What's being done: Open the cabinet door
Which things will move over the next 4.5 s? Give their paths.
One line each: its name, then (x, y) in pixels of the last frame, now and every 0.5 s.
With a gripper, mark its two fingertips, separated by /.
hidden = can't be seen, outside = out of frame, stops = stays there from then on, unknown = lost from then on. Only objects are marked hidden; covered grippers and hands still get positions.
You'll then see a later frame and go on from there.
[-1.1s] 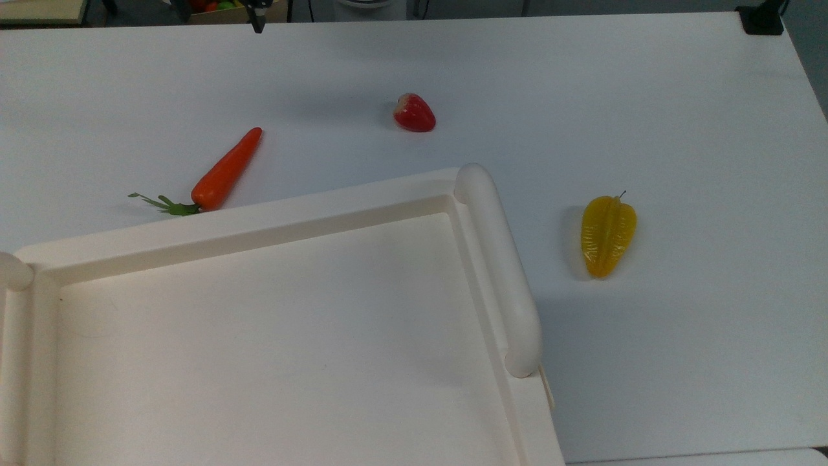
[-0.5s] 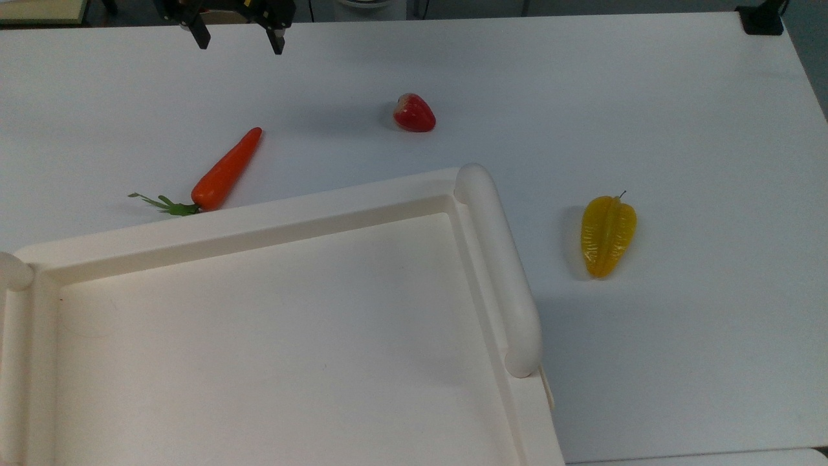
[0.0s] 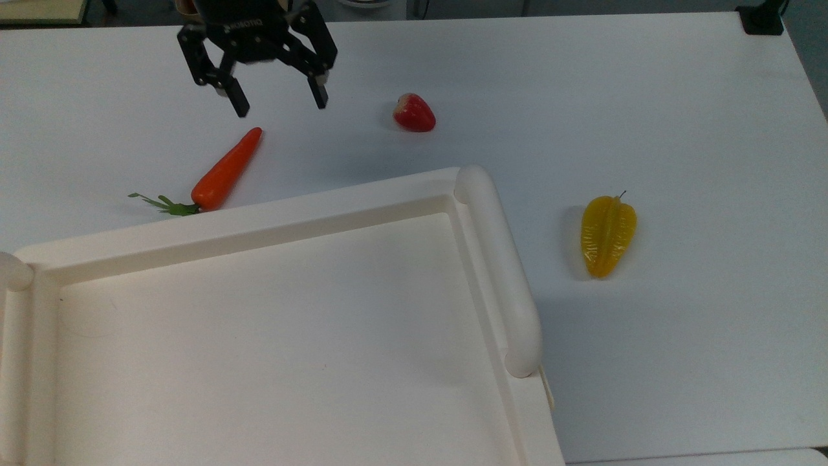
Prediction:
white cabinet door: hidden hidden hidden hidden hidden (283, 203) (259, 190) (241, 180) (228, 175) (219, 172)
gripper: (250, 113)/(321, 104) (331, 194)/(413, 180) (365, 227)/(432, 217) (392, 261)/(423, 256) (401, 250)/(419, 247) (366, 175)/(383, 172) (257, 69)/(296, 72) (212, 53)/(280, 64) (195, 29)/(264, 39) (188, 27)/(257, 38)

